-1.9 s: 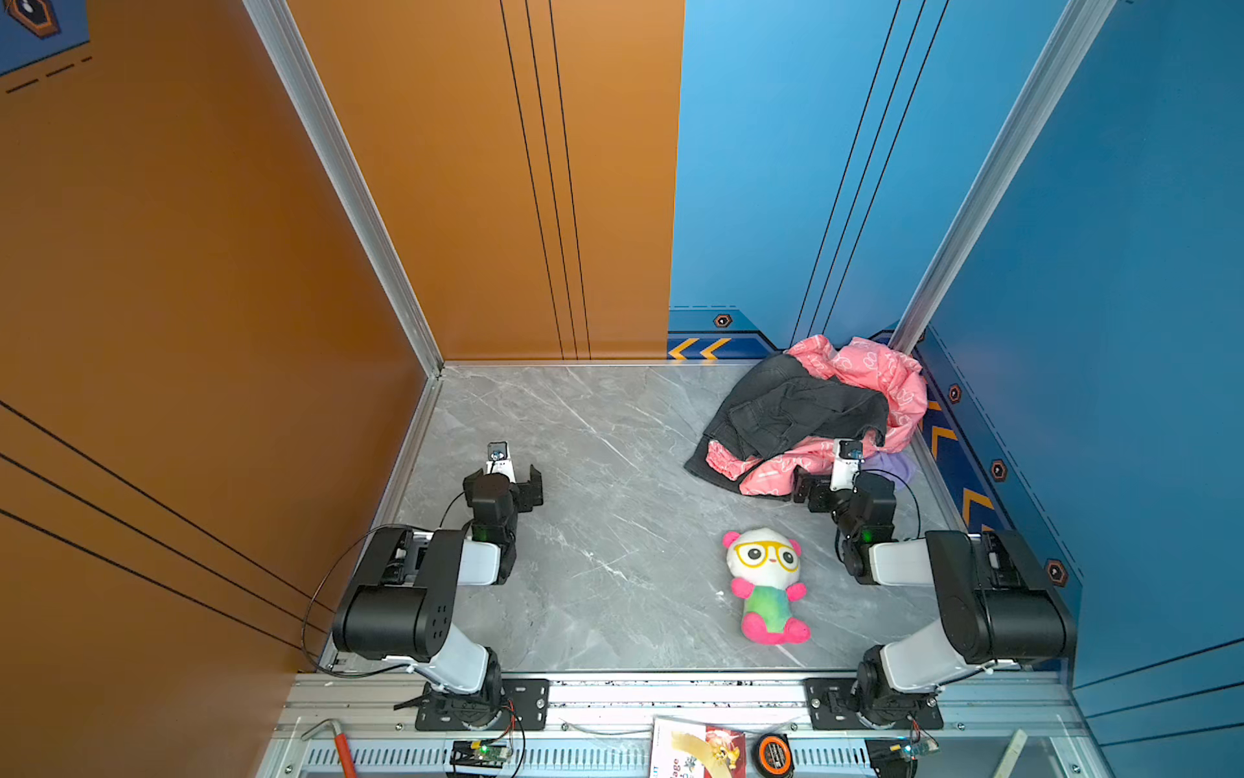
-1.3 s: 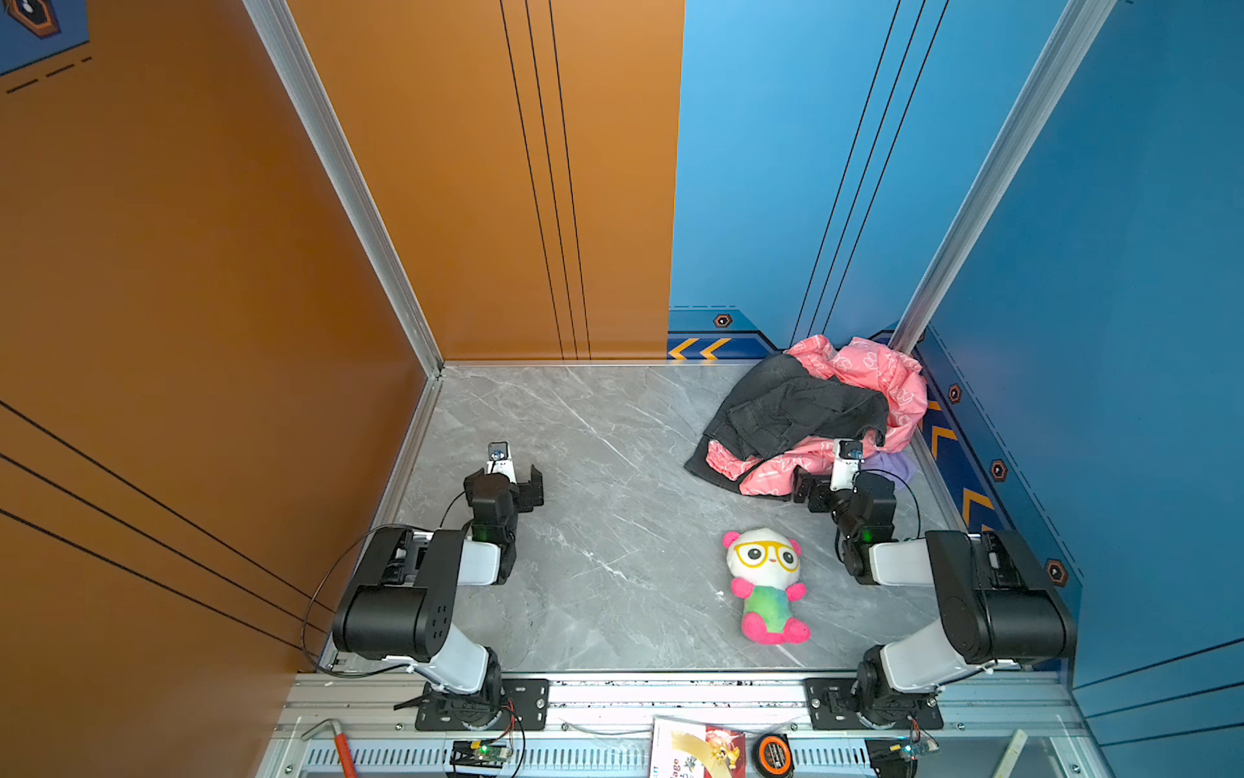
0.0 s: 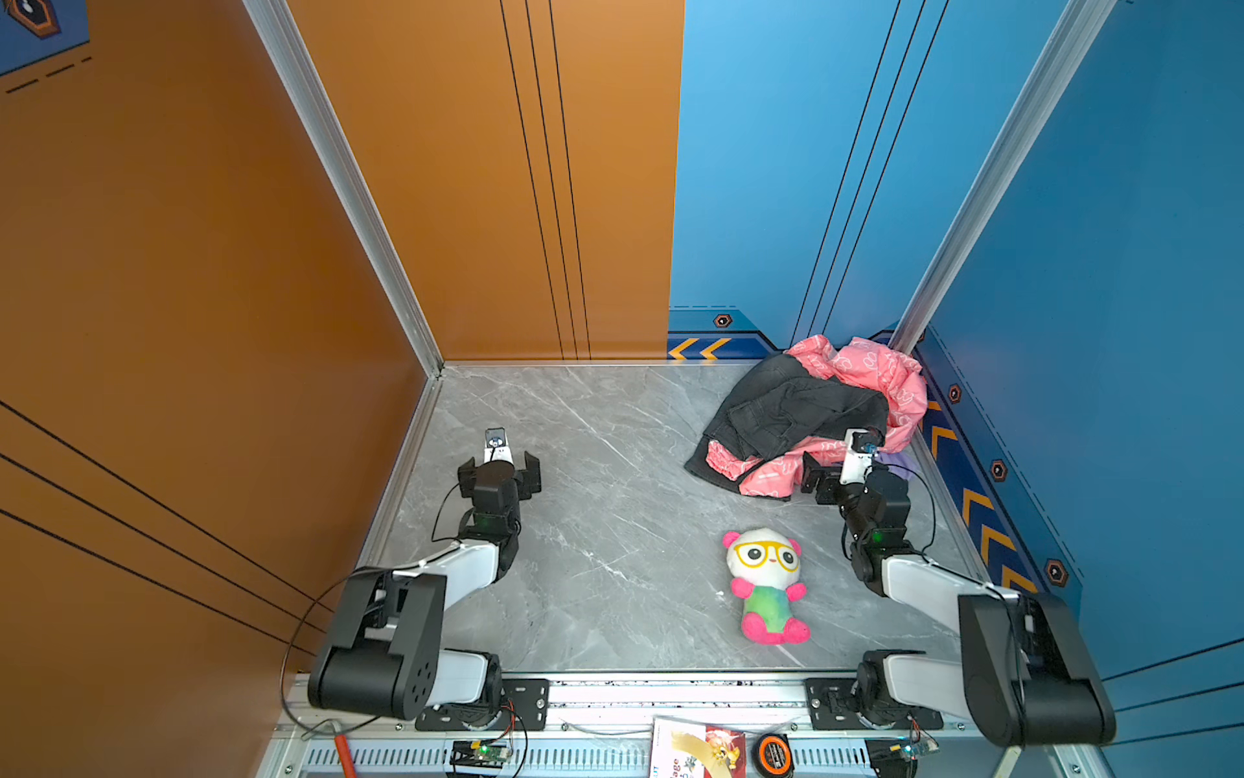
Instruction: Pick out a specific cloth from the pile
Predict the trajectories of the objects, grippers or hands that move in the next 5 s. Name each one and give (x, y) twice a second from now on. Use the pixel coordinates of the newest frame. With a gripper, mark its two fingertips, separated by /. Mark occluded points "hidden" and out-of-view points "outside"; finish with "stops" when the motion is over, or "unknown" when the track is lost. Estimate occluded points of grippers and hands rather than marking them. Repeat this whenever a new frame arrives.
purple cloth: (865, 469) (865, 469) (865, 469) (865, 469) (865, 469) (865, 465) (870, 460) (874, 434) (866, 411) (785, 451) (748, 471)
robot's left gripper: (475, 460)/(524, 455) (439, 431)/(495, 418) (508, 433)/(559, 432) (543, 444)/(592, 448) (549, 444)/(597, 449) (549, 442)/(597, 448) (551, 438)/(599, 444) (554, 435)/(602, 441) (562, 434)/(609, 441) stops
robot's right gripper: (806, 455)/(854, 456) (887, 432)/(944, 454) (880, 450)/(925, 480) (862, 472)/(886, 501) (860, 482)/(864, 491) (865, 466)/(865, 467) (882, 421)/(882, 422) (916, 351)/(916, 352) (881, 275)/(882, 275) (683, 387)/(703, 380) (778, 379)/(804, 376)

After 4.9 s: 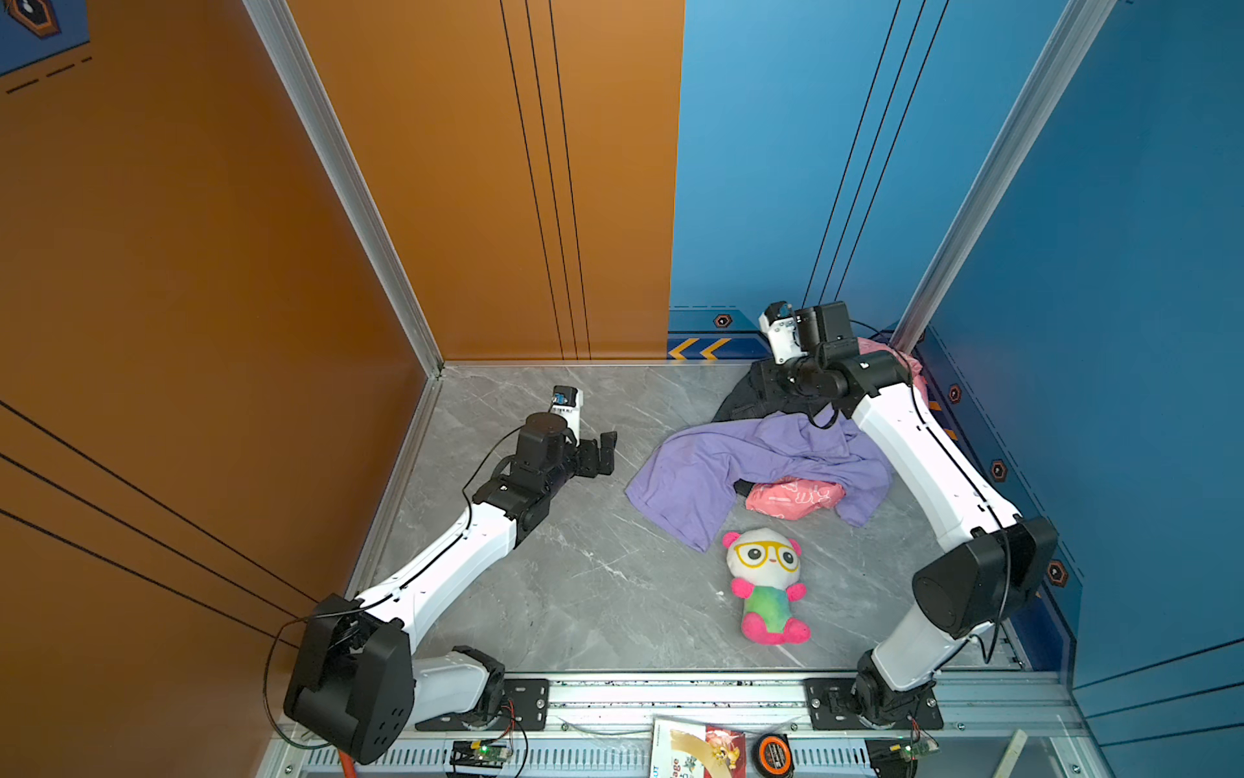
purple cloth: (748, 471) (748, 471) (748, 471) (748, 471) (762, 455) (757, 435) (731, 450) (729, 471) stops
robot's right gripper: (748, 379)/(773, 373) (849, 418)/(874, 430) (832, 439)/(847, 450) (839, 450)/(841, 452) (852, 386)/(852, 386) (773, 256)/(774, 256) (602, 376)/(622, 373) (764, 345)/(793, 348) (863, 449)/(884, 468) (843, 461)/(852, 475) (851, 459)/(852, 459)

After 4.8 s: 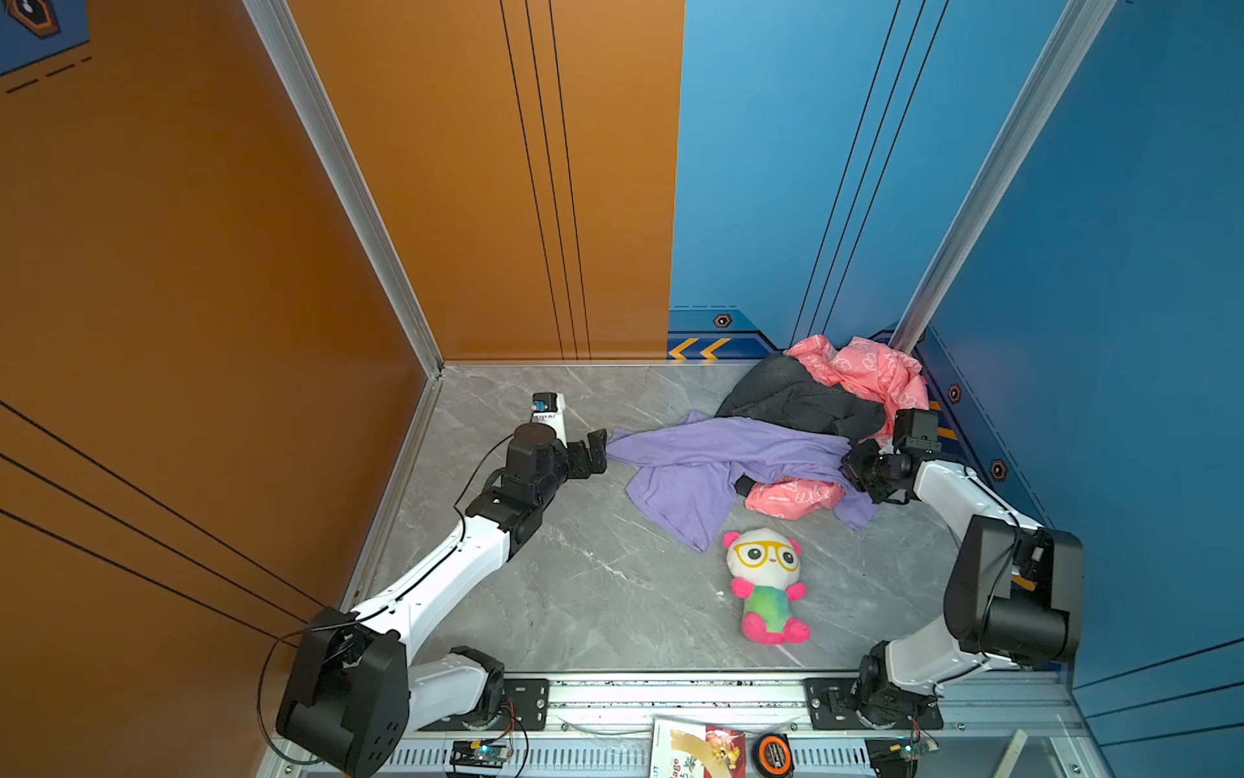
purple cloth: (729, 471) (712, 464) (694, 458) (675, 467) (664, 457) (613, 397) (513, 268) (531, 394) (524, 416) (523, 430) (523, 430)
robot's left gripper: (559, 434)/(605, 433) (559, 433)/(606, 431) (604, 409)/(648, 416) (621, 405)/(654, 413) (628, 405)/(631, 406) (541, 310)/(544, 309) (513, 216)/(516, 215) (534, 413)/(536, 412) (504, 523)/(523, 502) (467, 488)/(505, 448) (455, 455)/(508, 436)
robot's right gripper: (841, 468)/(843, 472) (862, 413)/(862, 413) (709, 355)/(709, 355) (630, 402)/(631, 402) (626, 404)/(632, 403) (649, 369)/(674, 367) (655, 363)/(688, 361) (660, 370)/(693, 368) (659, 373)/(692, 373) (677, 383)/(713, 383) (777, 414)/(826, 418)

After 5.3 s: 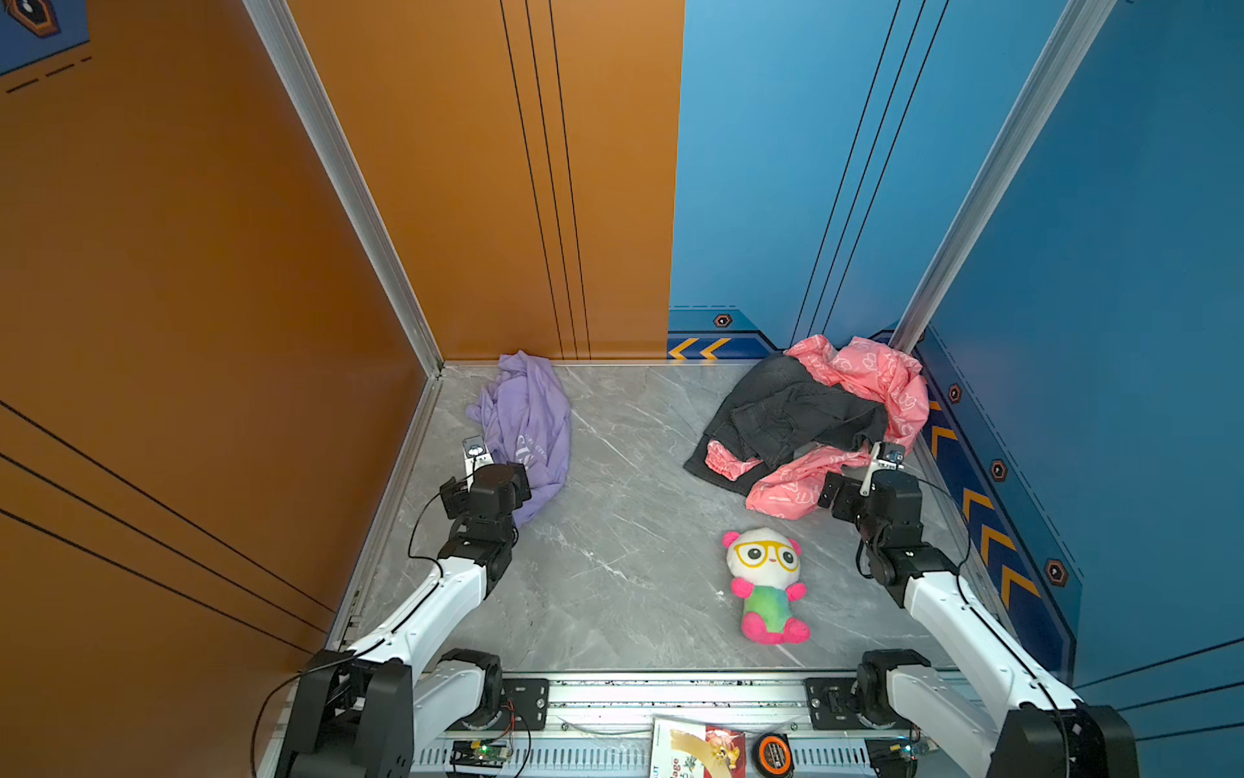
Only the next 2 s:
robot's left gripper: (455, 480)/(507, 465) (466, 481)/(514, 471) (482, 470)/(529, 466) stops
robot's right gripper: (828, 475)/(878, 488) (835, 490)/(887, 502) (820, 472)/(868, 481) (807, 461)/(854, 466) (803, 462)/(850, 466)

